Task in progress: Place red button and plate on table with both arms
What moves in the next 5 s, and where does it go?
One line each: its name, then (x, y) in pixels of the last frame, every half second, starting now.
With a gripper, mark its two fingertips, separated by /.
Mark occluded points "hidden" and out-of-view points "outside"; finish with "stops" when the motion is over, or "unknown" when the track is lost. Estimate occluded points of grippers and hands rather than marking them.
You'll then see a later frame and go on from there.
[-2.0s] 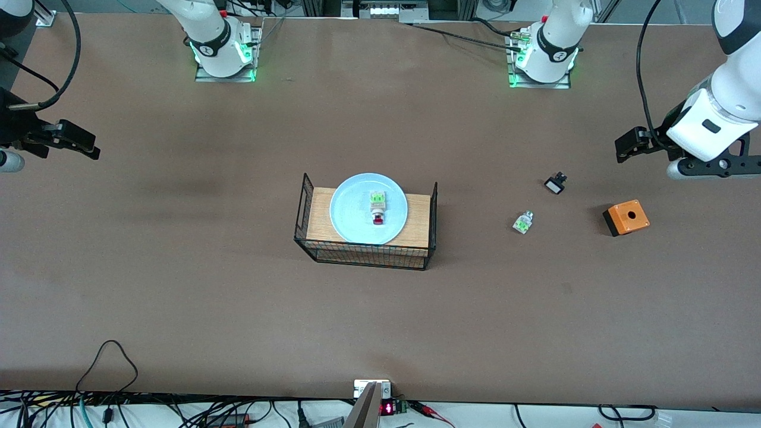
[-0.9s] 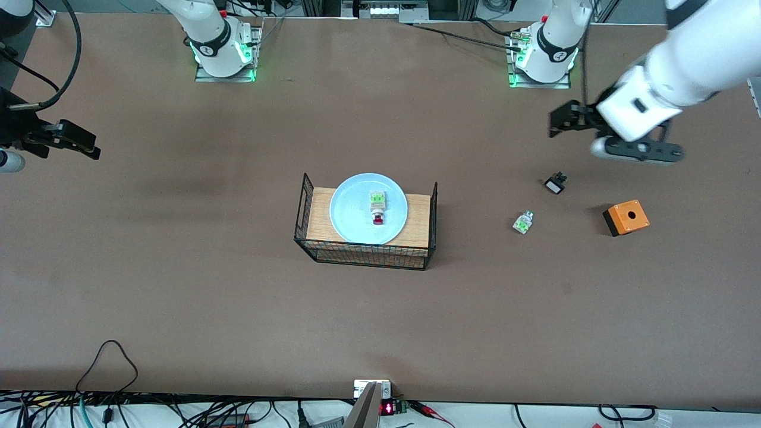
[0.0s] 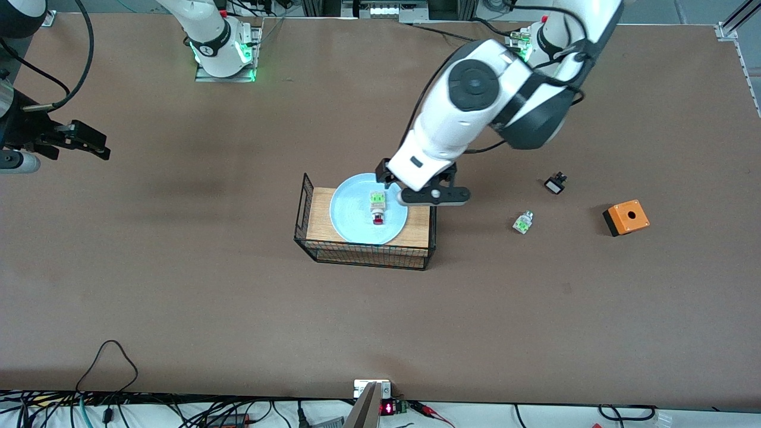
red push button with green-white body: (378, 207) (378, 207) (378, 207) (377, 208) hidden hidden (575, 215) hidden hidden hidden (562, 233)
robot's left gripper: (386, 185)/(426, 184) (355, 197)/(391, 197) (361, 209)/(392, 208) (368, 210)/(384, 210) (400, 195)/(418, 192) (501, 192)/(520, 193) (563, 217)/(579, 222) (558, 232)/(571, 238) (553, 233)/(566, 239) (549, 223)/(578, 237) (555, 195)/(594, 208)
robot's right gripper: (59, 155)/(106, 156) (60, 156)/(106, 157) (65, 163)/(111, 164) (66, 164)/(112, 165) (67, 164)/(113, 165) (103, 149)/(142, 158) (212, 134)/(251, 145) (298, 147)/(331, 164) (325, 166)/(351, 189) (334, 187)/(355, 212) (340, 195)/(354, 213)

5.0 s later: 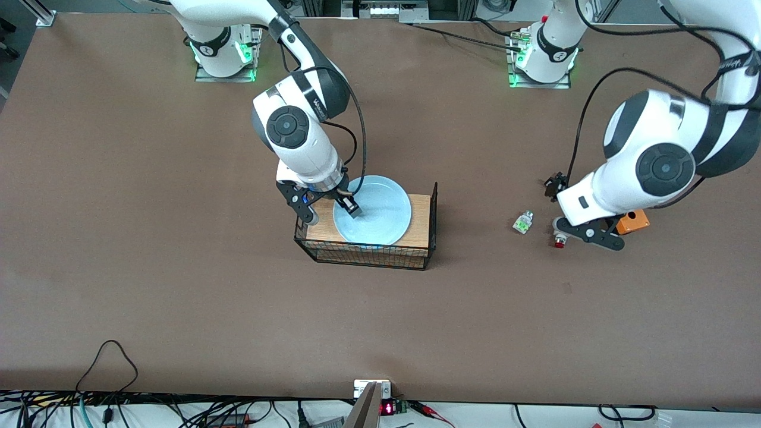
light blue plate: (372, 212) (375, 213) (377, 213) (380, 213) (384, 214) (382, 215) (375, 213) (372, 206) (342, 189) (259, 194) (222, 198)
robot's left gripper: (554, 198)/(592, 211) (568, 181)/(611, 193) (590, 185)/(634, 193) (601, 169)/(649, 175) (628, 167)/(676, 170) (624, 161)/(672, 164) (621, 161)/(669, 164) (621, 161)/(669, 164) (616, 161)/(664, 164) stops
robot's right gripper: (339, 194)/(355, 213) (341, 195)/(355, 212) (341, 194)/(355, 210) (345, 194)/(355, 207) (348, 198)/(352, 204) (352, 196)/(352, 197) (347, 188)/(348, 188) (344, 175)/(345, 176) (311, 158)/(312, 159) (206, 173)/(207, 173) (142, 183)/(143, 183)

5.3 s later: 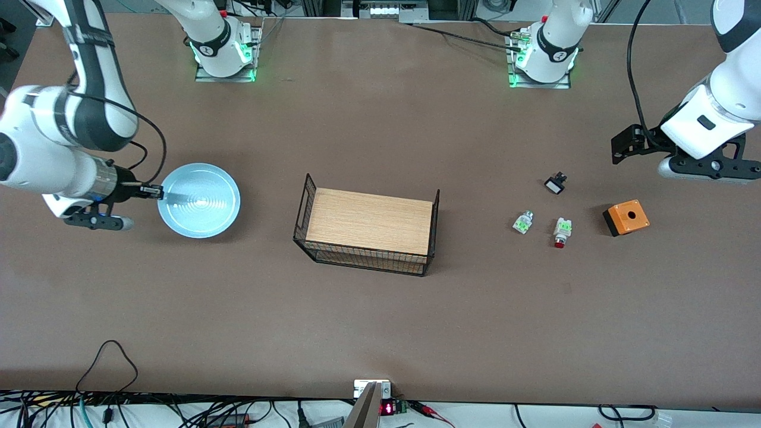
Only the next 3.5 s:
light blue plate: (199, 200) (206, 199) (214, 199) stops
robot's right gripper: (158, 195)/(159, 196) (173, 199)/(174, 199) (163, 195)/(183, 194) (147, 192)/(182, 192) (90, 180)/(135, 181) (56, 173)/(100, 177) (49, 165)/(94, 168) (50, 164)/(95, 167)

